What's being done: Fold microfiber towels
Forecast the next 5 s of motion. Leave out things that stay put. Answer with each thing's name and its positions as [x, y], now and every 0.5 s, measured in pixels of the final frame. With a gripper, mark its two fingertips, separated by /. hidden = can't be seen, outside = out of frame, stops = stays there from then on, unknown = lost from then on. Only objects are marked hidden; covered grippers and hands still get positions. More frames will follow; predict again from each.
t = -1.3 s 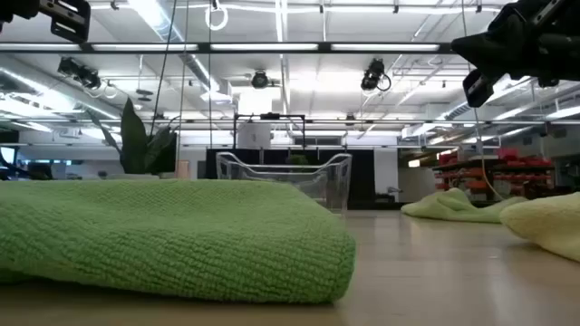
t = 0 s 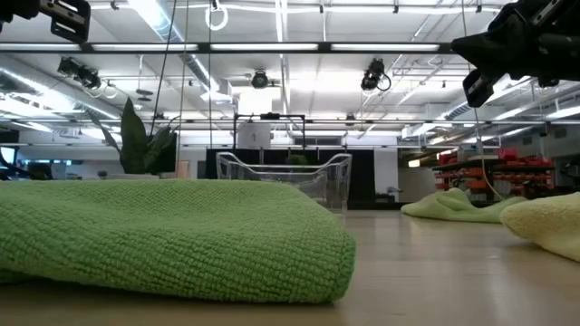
robot's left gripper: outside outside outside outside outside [150, 40]/[151, 39] [161, 83]/[163, 81] [166, 95]/[168, 93] [167, 97]/[168, 94] [166, 99]/[167, 97] [164, 103]/[165, 101]
robot's right gripper: [450, 48]/[449, 49] [450, 48]/[449, 49] [450, 48]/[449, 49] [442, 47]/[441, 49] [440, 47]/[439, 49] [432, 64]/[432, 65] [434, 104]/[436, 106] [434, 158]/[440, 159] [429, 189]/[435, 190] [431, 191]/[438, 192] [434, 192]/[441, 193]

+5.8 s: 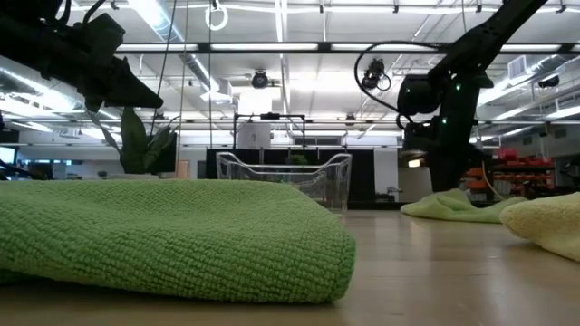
light green microfiber towel: [462, 207] [460, 209] [460, 209] [460, 209] [458, 209] [458, 209] [450, 204] [441, 198] [432, 191] [423, 180] [414, 169]
robot's left gripper: [163, 106]/[164, 104] [163, 105]/[164, 104] [163, 105]/[164, 104] [163, 105]/[164, 104] [163, 105]/[164, 104] [163, 105]/[164, 104] [163, 105]/[164, 104] [163, 105]/[164, 104] [163, 105]/[164, 103] [190, 102]/[192, 100] [245, 104]/[247, 98]
robot's right gripper: [439, 199]/[444, 200] [419, 191]/[423, 191] [420, 205]/[427, 204] [422, 214]/[429, 213] [414, 211]/[421, 211] [414, 211]/[419, 211] [414, 210]/[415, 210] [389, 190]/[389, 190] [385, 149]/[385, 149] [388, 97]/[388, 97] [396, 76]/[396, 76]

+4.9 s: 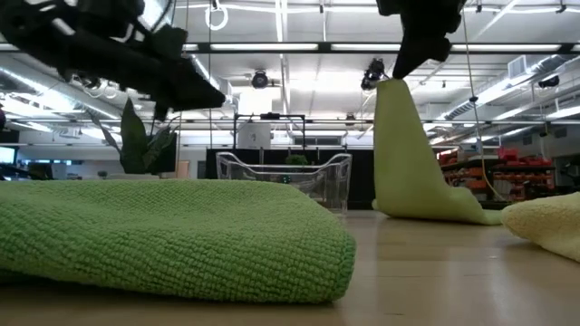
light green microfiber towel: [415, 170] [408, 162] [404, 157] [403, 157] [403, 157] [402, 156] [395, 150] [390, 156] [388, 165] [376, 170] [356, 179]
robot's left gripper: [229, 104]/[231, 99] [299, 105]/[300, 97] [342, 92]/[341, 81] [352, 94]/[351, 83] [355, 87]/[355, 74] [357, 82]/[357, 70] [359, 77]/[359, 66] [361, 67]/[361, 66] [360, 72]/[360, 72] [348, 75]/[348, 75] [318, 93]/[318, 93]
robot's right gripper: [398, 78]/[398, 78] [385, 63]/[385, 63] [385, 48]/[385, 48] [385, 48]/[385, 48] [385, 48]/[385, 48] [379, 43]/[379, 43] [371, 29]/[371, 29] [372, 31]/[372, 31] [394, 60]/[394, 61] [409, 78]/[410, 79] [417, 126]/[419, 128]

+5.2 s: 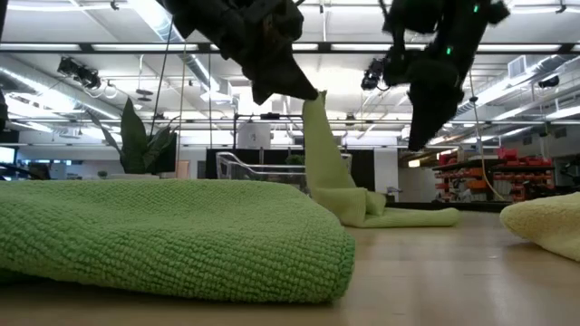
light green microfiber towel: [347, 186] [343, 186] [339, 187] [337, 187] [335, 190] [330, 193] [321, 191] [320, 189] [312, 172] [280, 130] [264, 113]
robot's left gripper: [314, 96]/[314, 96] [304, 103]/[304, 103] [298, 107]/[298, 107] [297, 109]/[297, 109] [296, 112]/[296, 112] [274, 121]/[274, 121] [260, 120]/[260, 120] [260, 121]/[260, 121] [277, 74]/[277, 74] outside outside
robot's right gripper: [413, 154]/[415, 156] [400, 171]/[403, 175] [402, 213]/[404, 216] [384, 206]/[384, 208] [399, 210]/[399, 210] [385, 205]/[386, 207] [386, 203]/[386, 206] [393, 205]/[393, 206] [388, 205]/[388, 205] [349, 136]/[348, 136] [350, 97]/[348, 101]

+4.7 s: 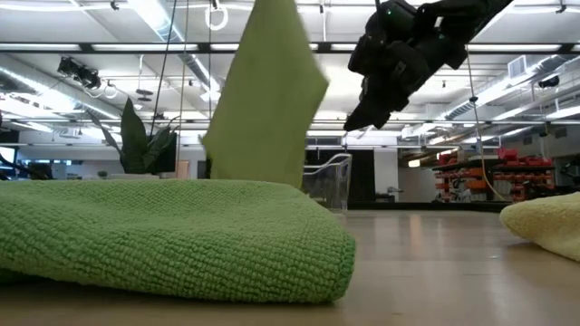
light green microfiber towel: [265, 110] [269, 115] [292, 120] [298, 119] [298, 122] [297, 126] [295, 130] [292, 122] [314, 82] [302, 64] [318, 98]
robot's right gripper: [346, 127]/[346, 129] [352, 68]/[349, 74] [347, 60]/[344, 67] [352, 74]/[350, 78] [360, 65]/[353, 74] [344, 63]/[340, 70] [348, 68]/[343, 74] [349, 72]/[345, 79] [361, 88]/[357, 96] [372, 15]/[363, 28] [340, 29]/[338, 41]

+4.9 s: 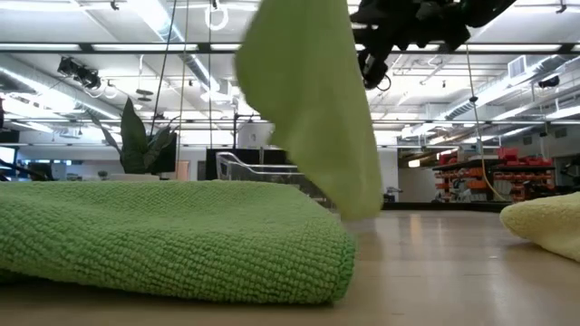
light green microfiber towel: [315, 94] [327, 115] [327, 115] [324, 110] [326, 105] [326, 104] [340, 89] [355, 83] [377, 106] [402, 98] [389, 105]
robot's left gripper: outside outside outside outside outside outside outside outside outside [335, 3]/[335, 3] [333, 8]/[333, 8]
robot's right gripper: [346, 23]/[342, 36] [346, 30]/[346, 32] [331, 32]/[334, 36] [314, 63]/[321, 70] [310, 73]/[317, 80] [310, 78]/[314, 81] [324, 70]/[324, 71] [404, 44]/[404, 44] [442, 47]/[442, 47] [446, 20]/[446, 20] [442, 35]/[442, 35]

